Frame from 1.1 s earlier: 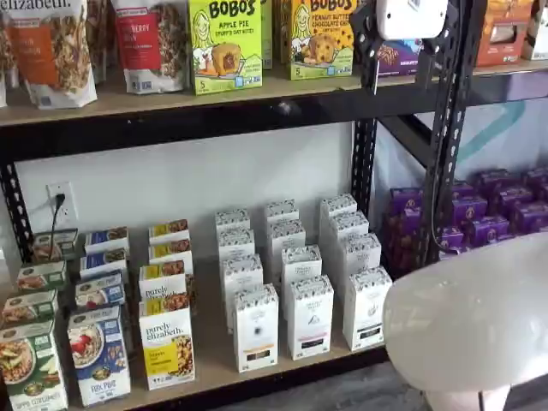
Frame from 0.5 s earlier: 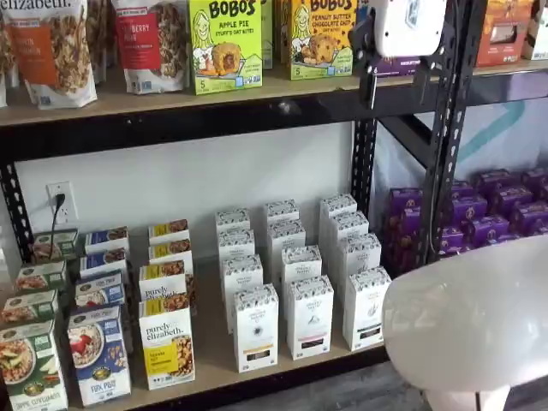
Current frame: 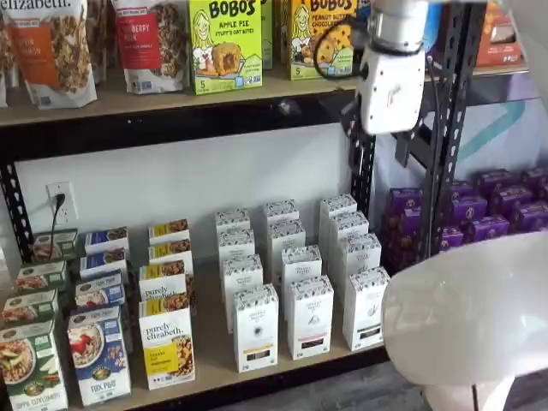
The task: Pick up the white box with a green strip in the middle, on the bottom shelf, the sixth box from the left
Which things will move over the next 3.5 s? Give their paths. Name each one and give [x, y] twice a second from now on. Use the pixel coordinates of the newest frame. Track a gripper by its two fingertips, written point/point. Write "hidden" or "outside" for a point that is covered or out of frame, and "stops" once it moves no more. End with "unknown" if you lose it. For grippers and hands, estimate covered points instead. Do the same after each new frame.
robot gripper: [356, 170]/[404, 166] [353, 219]/[398, 213] [346, 255]/[389, 248] [339, 288]/[379, 279] [335, 310]/[373, 301] [338, 311]/[374, 302] [343, 306]/[377, 296] [345, 301]/[378, 293]

